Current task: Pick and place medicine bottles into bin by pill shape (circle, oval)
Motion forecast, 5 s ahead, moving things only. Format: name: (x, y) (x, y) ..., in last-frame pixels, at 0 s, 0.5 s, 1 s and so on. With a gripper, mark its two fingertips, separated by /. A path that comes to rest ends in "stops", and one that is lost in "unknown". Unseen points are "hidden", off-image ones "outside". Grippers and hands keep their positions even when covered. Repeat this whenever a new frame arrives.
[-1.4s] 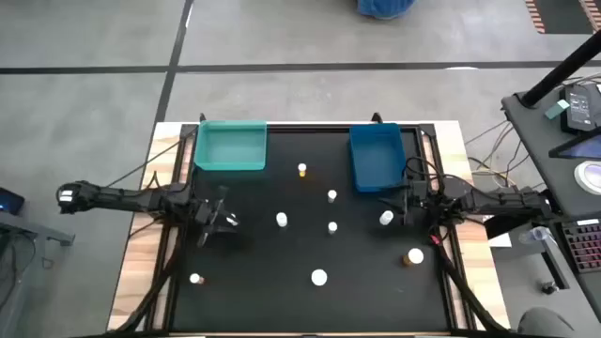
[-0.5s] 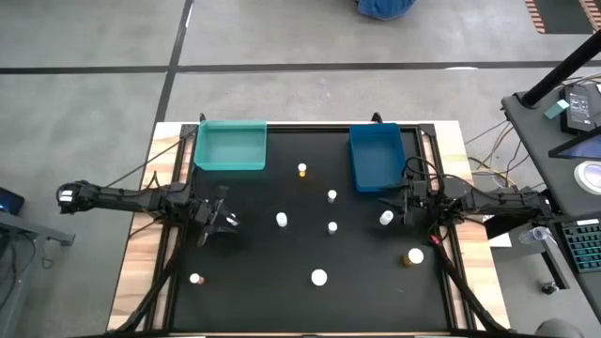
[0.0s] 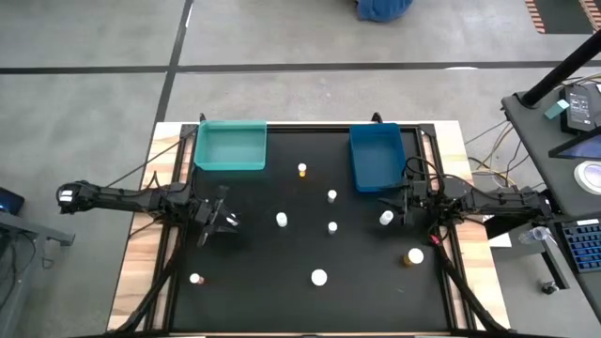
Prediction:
left gripper: (237, 232)/(240, 223) (237, 232)/(240, 223) (237, 232)/(240, 223) (237, 232)/(240, 223) (237, 232)/(240, 223) (236, 221)/(239, 209) (229, 215)/(233, 204) (215, 206)/(220, 199) (208, 193)/(212, 186) (253, 192)/(255, 184) (275, 202)/(276, 192)
right gripper: (381, 209)/(377, 198) (381, 209)/(377, 198) (381, 209)/(377, 198) (382, 208)/(378, 198) (382, 207)/(378, 198) (381, 190)/(380, 179) (385, 171)/(389, 162) (396, 162)/(402, 153) (412, 157)/(417, 148) (416, 154)/(421, 145) (420, 152)/(425, 143)

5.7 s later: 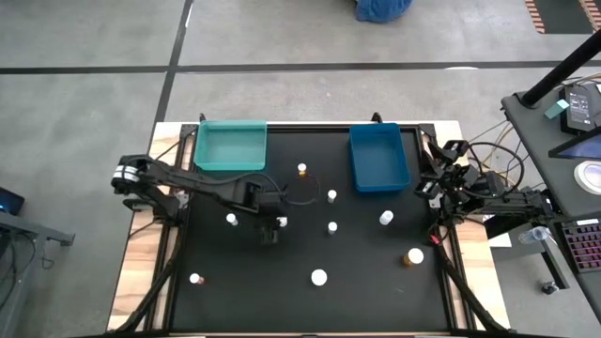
white medicine bottle: (282, 220) (282, 220) (282, 220) (283, 220) (298, 203) (283, 210) (256, 210) (242, 193) (240, 175) (258, 121) (264, 110)
left gripper: (280, 225)/(285, 213) (281, 226)/(285, 214) (282, 226)/(286, 215) (284, 224)/(286, 217) (294, 207)/(298, 198) (273, 212)/(280, 201) (245, 209)/(254, 199) (232, 194)/(239, 183) (231, 179)/(235, 166) (255, 129)/(251, 118) (264, 116)/(259, 107)

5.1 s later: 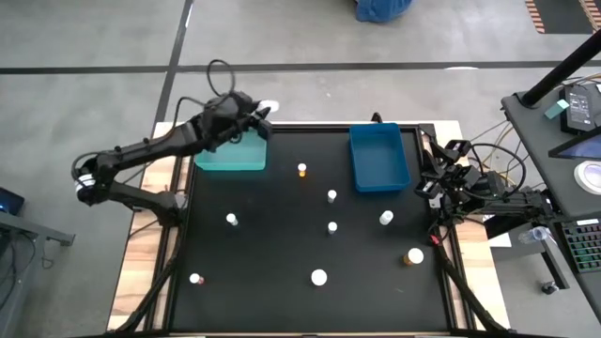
white medicine bottle: (266, 108) hidden hidden hidden hidden hidden (234, 131) stops
left gripper: (266, 114)/(260, 105) (253, 123)/(246, 116) (239, 133)/(232, 127) (242, 135)/(230, 125) (245, 132)/(231, 121) (253, 155)/(249, 142) (257, 180)/(264, 165) (250, 183)/(257, 165) (242, 184)/(249, 166) stops
right gripper: (424, 150)/(429, 141) (424, 150)/(429, 141) (424, 150)/(429, 141) (424, 150)/(429, 141) (424, 150)/(429, 141) (424, 152)/(429, 142) (404, 151)/(408, 140) (352, 148)/(356, 138) (309, 154)/(313, 143) (299, 161)/(302, 149) (298, 169)/(300, 157)

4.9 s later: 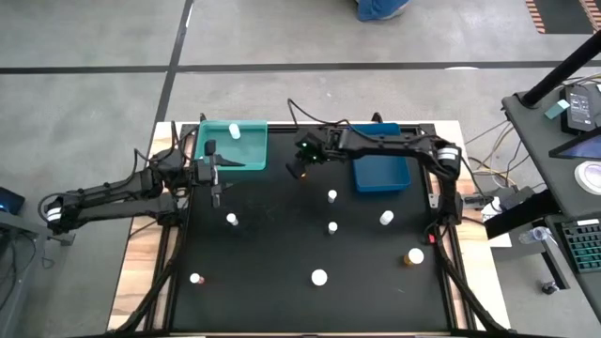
right gripper: (298, 168)/(300, 156) (299, 173)/(300, 161) (300, 175)/(300, 164) (300, 174)/(300, 166) (300, 174)/(300, 166) (302, 170)/(302, 162) (314, 161)/(315, 153) (329, 155)/(331, 147) (350, 145)/(352, 138) (363, 140)/(366, 133) (368, 140)/(370, 134)

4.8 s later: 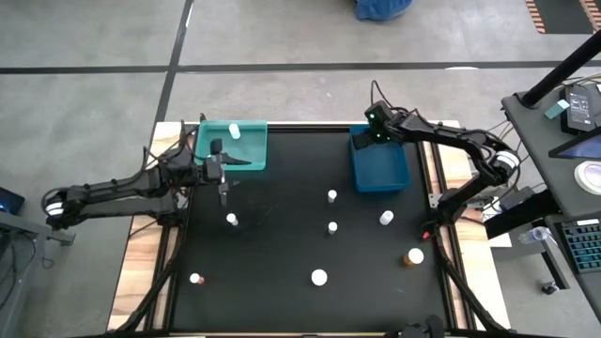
left gripper: (244, 181)/(252, 162) (246, 180)/(254, 161) (246, 180)/(254, 161) (246, 180)/(254, 161) (249, 179)/(256, 161) (264, 179)/(265, 165) (282, 179)/(280, 168) (304, 179)/(302, 167) (320, 184)/(320, 172) (329, 198)/(331, 188) (332, 204)/(335, 195)
right gripper: (367, 139)/(370, 132) (368, 142)/(371, 135) (367, 146)/(372, 133) (369, 143)/(374, 131) (366, 145)/(372, 132) (349, 163)/(354, 150) (338, 177)/(342, 162) (356, 179)/(358, 161) (369, 179)/(371, 161) stops

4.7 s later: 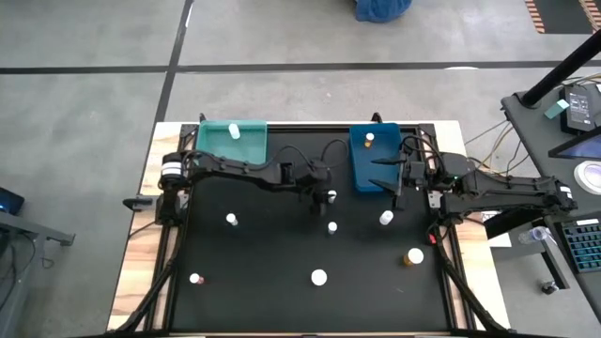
left gripper: (332, 204)/(335, 194) (332, 204)/(335, 195) (332, 204)/(335, 195) (332, 204)/(334, 195) (332, 201)/(334, 196) (326, 198)/(330, 192) (299, 183)/(300, 177) (266, 164)/(263, 159) (233, 146)/(227, 142) (222, 143)/(215, 139) (220, 144)/(213, 139)

